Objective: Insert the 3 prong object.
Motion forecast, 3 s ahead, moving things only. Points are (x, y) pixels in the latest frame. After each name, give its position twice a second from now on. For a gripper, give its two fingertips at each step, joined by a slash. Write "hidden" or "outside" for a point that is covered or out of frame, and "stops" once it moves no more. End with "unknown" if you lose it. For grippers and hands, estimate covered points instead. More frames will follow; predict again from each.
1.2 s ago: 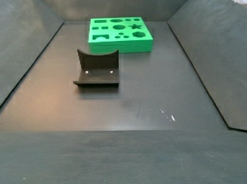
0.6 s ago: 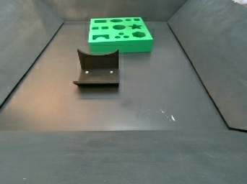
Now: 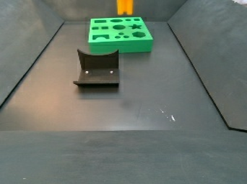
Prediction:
orange three-prong object: (125, 1) (124, 7) (125, 13) (122, 20) (121, 22) (120, 25) (120, 27)
robot gripper: outside (114, 5)/(131, 0) (115, 13)/(132, 8) (112, 20)/(129, 16) (111, 24)/(128, 19) (111, 27)/(127, 22) (110, 29)/(126, 24)

